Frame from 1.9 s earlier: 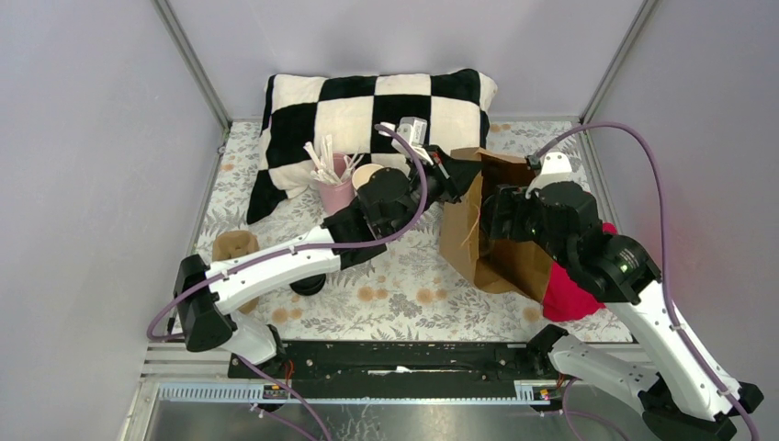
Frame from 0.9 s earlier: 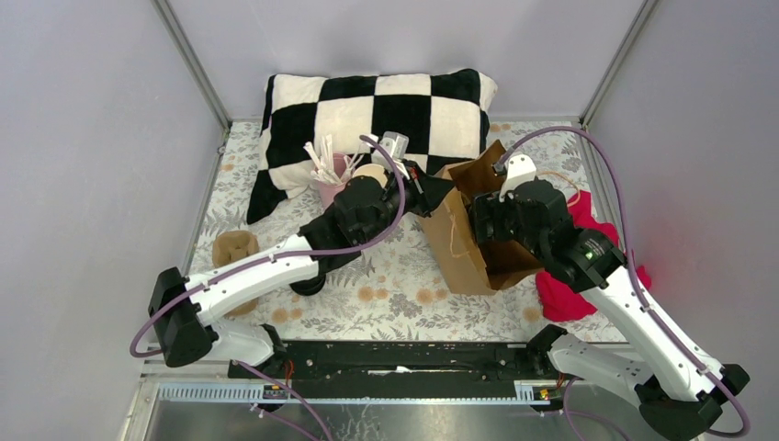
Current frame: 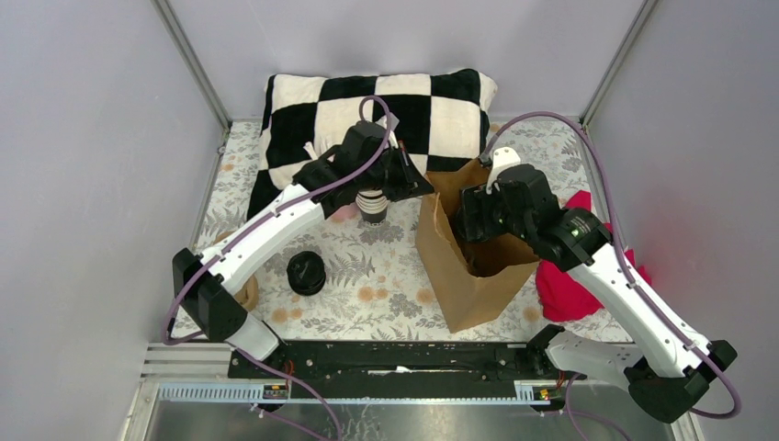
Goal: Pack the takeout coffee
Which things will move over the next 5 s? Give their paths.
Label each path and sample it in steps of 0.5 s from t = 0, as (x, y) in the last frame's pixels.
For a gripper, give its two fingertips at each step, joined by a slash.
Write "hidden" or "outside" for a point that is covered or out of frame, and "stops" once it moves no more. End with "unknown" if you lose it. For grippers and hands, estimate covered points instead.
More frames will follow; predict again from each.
brown paper bag: (477, 244) (477, 246) (477, 247) (477, 247) (478, 248) (478, 249) (478, 249) (482, 250) (490, 243) (496, 233) (499, 230)
robot's left gripper: (432, 189)/(432, 189) (428, 196)/(432, 195) (410, 164)/(440, 162) (427, 160)/(454, 170) (436, 161)/(465, 172) (451, 165)/(476, 179) (452, 171)/(466, 180) (464, 177)/(464, 177) (477, 170)/(477, 170) (480, 170)/(480, 170) (488, 164)/(488, 164)
robot's right gripper: (461, 221)/(492, 210) (455, 229)/(486, 219) (457, 233)/(488, 223) (463, 234)/(494, 224) (462, 235)/(493, 226) (463, 236)/(494, 227) (463, 237)/(494, 227) (464, 237)/(495, 227) (466, 239)/(496, 227) (470, 229)/(502, 217) (475, 219)/(508, 207)

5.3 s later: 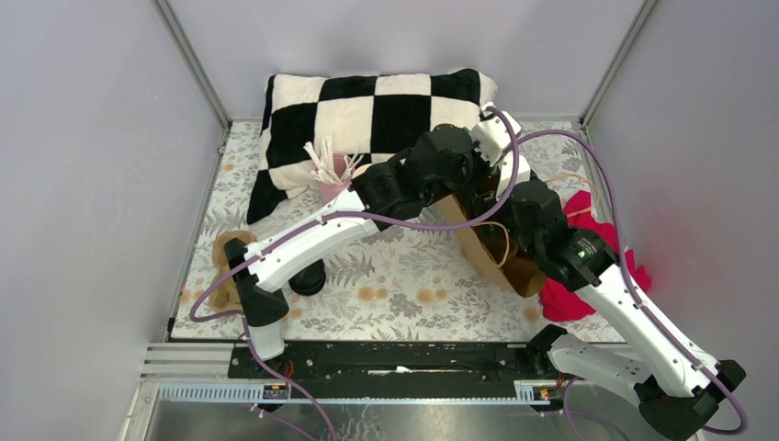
brown paper bag: (499, 228) (499, 225) (500, 224) (501, 226) (502, 227) (505, 227) (508, 226) (505, 224) (496, 219) (486, 223) (477, 230)
robot's left gripper: (489, 163)/(489, 163) (486, 162)/(486, 162) (483, 161)/(483, 161) (487, 162)/(487, 162) (487, 163)/(487, 163) (483, 165)/(483, 165) (473, 171)/(473, 171) (469, 174)/(469, 174) (460, 168)/(460, 168) (447, 169)/(447, 169) (428, 181)/(428, 181)
robot's right gripper: (477, 214)/(510, 201) (470, 208)/(502, 196) (468, 210)/(499, 197) (468, 217)/(498, 202) (472, 226)/(501, 211) (472, 230)/(500, 216) (469, 233)/(498, 217) (476, 241)/(506, 224) (477, 241)/(508, 226) (470, 240)/(500, 224) (474, 254)/(504, 240)

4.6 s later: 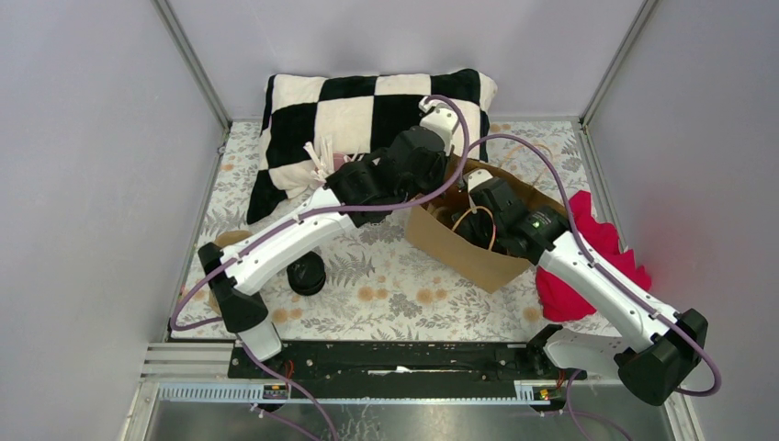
brown paper bag: (484, 224) (475, 232) stops
robot's left gripper: (443, 171)/(443, 171) (427, 181)/(427, 181) (418, 181)/(418, 181) (416, 183)/(416, 183) (419, 184)/(419, 184) (415, 186)/(424, 188) (408, 185)/(433, 191) (391, 157)/(431, 162) (322, 134)/(344, 127) (342, 151)/(350, 150) (339, 153)/(346, 153)
robot's right gripper: (471, 243)/(501, 227) (475, 255)/(505, 241) (476, 261)/(508, 251) (478, 259)/(511, 250) (471, 252)/(505, 244) (462, 243)/(500, 236) (464, 226)/(504, 221) (467, 189)/(510, 184) (485, 170)/(531, 162) (503, 175)/(551, 164) (504, 178)/(551, 166)

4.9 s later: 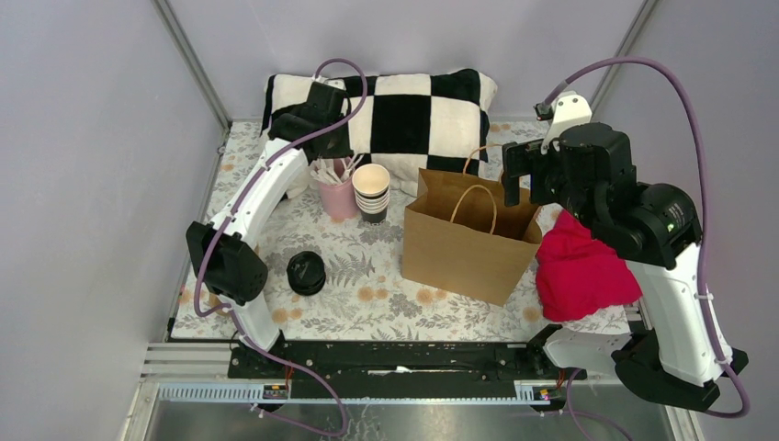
white wrapped straw: (330, 161) (335, 148) (334, 132) (351, 117) (396, 120) (417, 159) (421, 165) (419, 162) (415, 164) (411, 168) (420, 192)
robot's left gripper: (342, 152)/(343, 152) (342, 153)/(342, 153) (324, 101)/(324, 101) (309, 77)/(309, 77) (363, 101)/(363, 101) (399, 136)/(399, 136) (406, 146)/(406, 146) (422, 156)/(422, 156) (414, 159)/(414, 159) (404, 160)/(404, 160) (395, 167)/(395, 167)

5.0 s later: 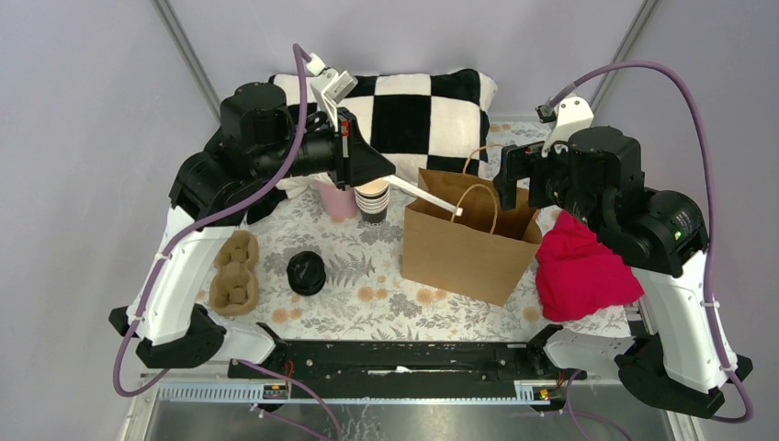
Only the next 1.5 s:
robot's left gripper: (396, 167)/(396, 167) (419, 170)/(419, 170) (413, 131)/(440, 148) (304, 72)/(349, 82)
robot's right gripper: (496, 180)/(541, 167) (496, 180)/(542, 168) (503, 173)/(551, 163) (537, 151)/(590, 145)

